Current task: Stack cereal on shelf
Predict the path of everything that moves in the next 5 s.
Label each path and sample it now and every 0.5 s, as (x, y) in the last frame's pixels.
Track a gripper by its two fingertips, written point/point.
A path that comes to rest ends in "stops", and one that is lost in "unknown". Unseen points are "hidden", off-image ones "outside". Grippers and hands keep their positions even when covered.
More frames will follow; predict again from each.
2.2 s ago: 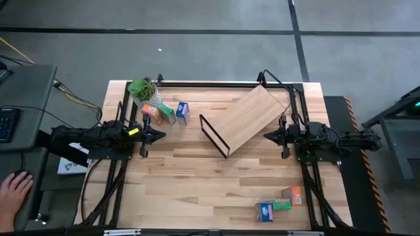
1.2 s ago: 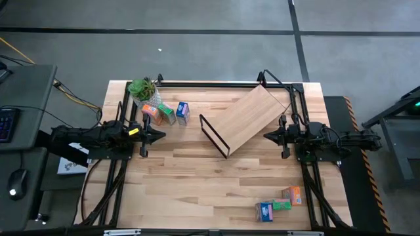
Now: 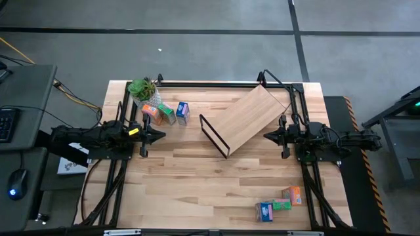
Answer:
robot's left gripper: (166, 135)/(166, 135) (166, 135)/(166, 135) (166, 135)/(166, 135) (166, 135)/(166, 135) (166, 135)/(166, 135) (166, 135)/(166, 135) (166, 135)/(166, 135) (166, 135)/(166, 135) (166, 135)/(166, 135) (166, 135)/(166, 135) (163, 126)/(164, 127)

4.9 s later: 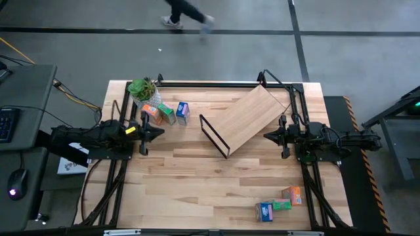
blue cereal box: (183, 113) (183, 113) (183, 113) (183, 113) (183, 113) (183, 113) (183, 114) (182, 114) (182, 114) (181, 114) (188, 103)
robot's left gripper: (165, 130)/(165, 131) (160, 107)/(164, 115) (176, 92)/(183, 99) (176, 97)/(184, 101) (180, 100)/(188, 104) (180, 99)/(188, 103) (175, 98)/(184, 102) (177, 101)/(186, 105) (179, 104)/(187, 109) (180, 105)/(187, 109) (185, 94)/(189, 97)

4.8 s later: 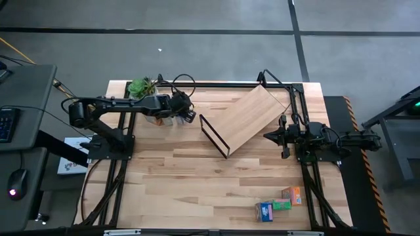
blue cereal box: (180, 113) (198, 88) (210, 105) (217, 116) (217, 119) (216, 121) stops
robot's left gripper: (182, 105)/(186, 107) (199, 81)/(202, 85) (216, 109)/(218, 113) (217, 115)/(220, 119) (217, 116)/(220, 120) (217, 114)/(221, 122) (222, 109)/(225, 118) (206, 90)/(210, 99) (191, 104)/(194, 113) (181, 117)/(181, 127) (184, 125)/(184, 135)
robot's right gripper: (263, 136)/(263, 135) (263, 136)/(263, 135) (263, 136)/(263, 136) (263, 136)/(263, 136) (263, 136)/(263, 135) (263, 136)/(263, 136) (263, 136)/(263, 136) (263, 136)/(263, 136) (263, 136)/(263, 136) (263, 135)/(263, 135) (274, 132)/(274, 132)

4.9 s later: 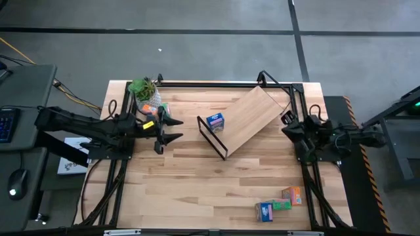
robot's left gripper: (184, 124)/(183, 134) (184, 125)/(184, 135) (185, 128)/(185, 137) (185, 129)/(185, 138) (185, 129)/(185, 138) (185, 132)/(184, 141) stops
robot's right gripper: (281, 130)/(281, 130) (239, 134)/(239, 134) (245, 166)/(245, 166) (272, 204)/(272, 204) (265, 222)/(266, 222) (271, 214)/(271, 214) (265, 207)/(265, 207) (262, 211)/(276, 205) (259, 218)/(275, 214) stops

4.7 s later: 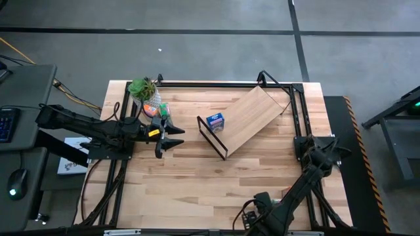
blue cereal box: hidden hidden hidden (217, 213) (215, 142) (217, 130) (234, 122) (244, 127) (236, 134) hidden hidden
robot's right gripper: (258, 217)/(274, 213) (261, 214)/(274, 212) (262, 216)/(269, 214) (225, 213)/(229, 207) (222, 147)/(227, 141) (222, 132)/(227, 126) (238, 127)/(242, 120) (250, 132)/(251, 125) (237, 139)/(235, 132) (230, 136)/(228, 130) (226, 134)/(224, 128)

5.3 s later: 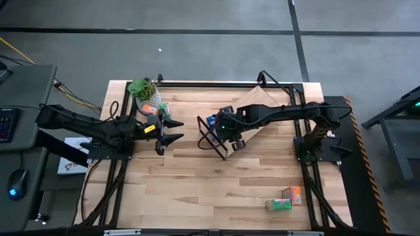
robot's left gripper: (184, 125)/(184, 135) (184, 125)/(184, 135) (184, 125)/(184, 135) (184, 125)/(184, 135) (184, 124)/(184, 134) (184, 123)/(184, 133) (184, 123)/(184, 133) (184, 123)/(184, 133) (184, 123)/(184, 133) (183, 119)/(184, 128) (179, 103)/(185, 110)
robot's right gripper: (226, 135)/(224, 128) (227, 133)/(224, 123) (228, 131)/(224, 121) (238, 130)/(238, 122) (235, 137)/(235, 137) (230, 137)/(230, 137) (228, 133)/(228, 133) (228, 138)/(228, 138) (237, 139)/(237, 139) (242, 124)/(242, 124) (243, 120)/(243, 120)

